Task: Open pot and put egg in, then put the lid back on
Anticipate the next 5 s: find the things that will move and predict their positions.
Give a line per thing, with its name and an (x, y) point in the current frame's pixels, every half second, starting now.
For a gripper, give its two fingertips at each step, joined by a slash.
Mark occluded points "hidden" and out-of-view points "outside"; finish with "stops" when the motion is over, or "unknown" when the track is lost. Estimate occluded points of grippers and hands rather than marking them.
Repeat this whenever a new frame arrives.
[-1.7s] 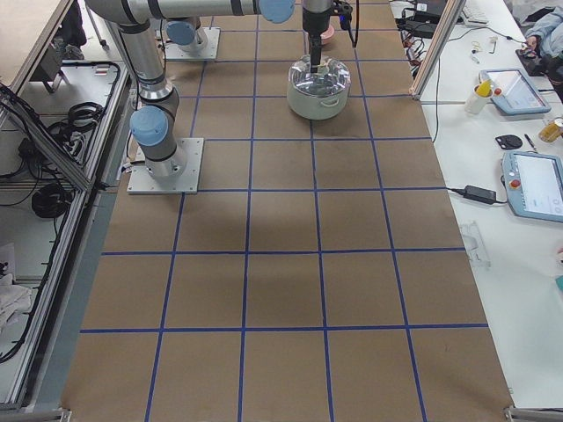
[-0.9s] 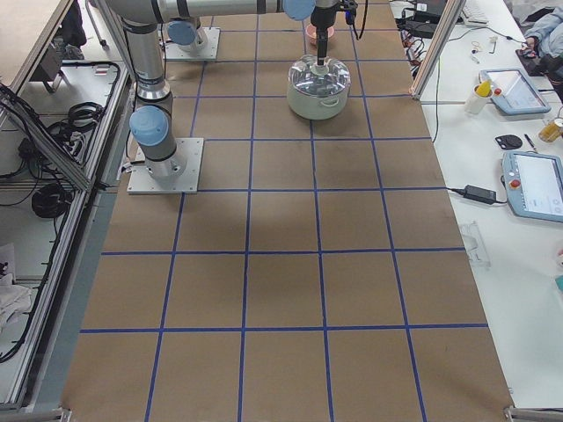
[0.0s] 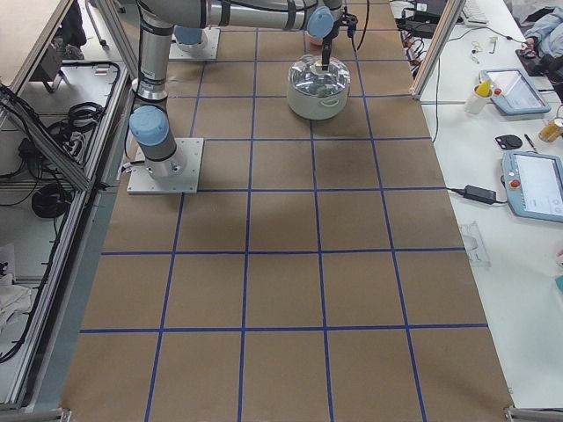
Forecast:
glass pot lid: (319, 75) (320, 74) (320, 72) (322, 84) (324, 100) (325, 113) (322, 116) stops
right gripper: (325, 70)/(325, 64) (323, 70)/(323, 65) (321, 69)/(321, 65) (324, 80)/(324, 76) (327, 94)/(327, 90) (328, 106)/(328, 101) (326, 110)/(326, 106) (324, 111)/(324, 107) stops

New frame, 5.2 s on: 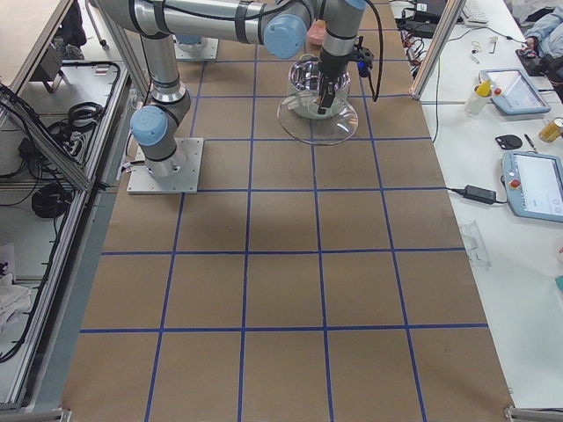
glass pot lid: (318, 118) (312, 115) (311, 114) (311, 113) (311, 113) (311, 110) (312, 102) (316, 82) (319, 68) stops
right gripper: (321, 113)/(321, 109) (316, 111)/(316, 106) (315, 109)/(315, 105) (315, 108)/(315, 104) (314, 108)/(314, 104) (314, 105)/(314, 101) (315, 97)/(315, 93) (319, 78)/(319, 74) (321, 65)/(321, 62) stops
left gripper: (318, 32)/(323, 31) (317, 25)/(322, 24) (314, 47)/(320, 47) (312, 66)/(318, 66) (312, 78)/(318, 78) (312, 64)/(320, 64) (312, 48)/(321, 48) outside outside outside outside

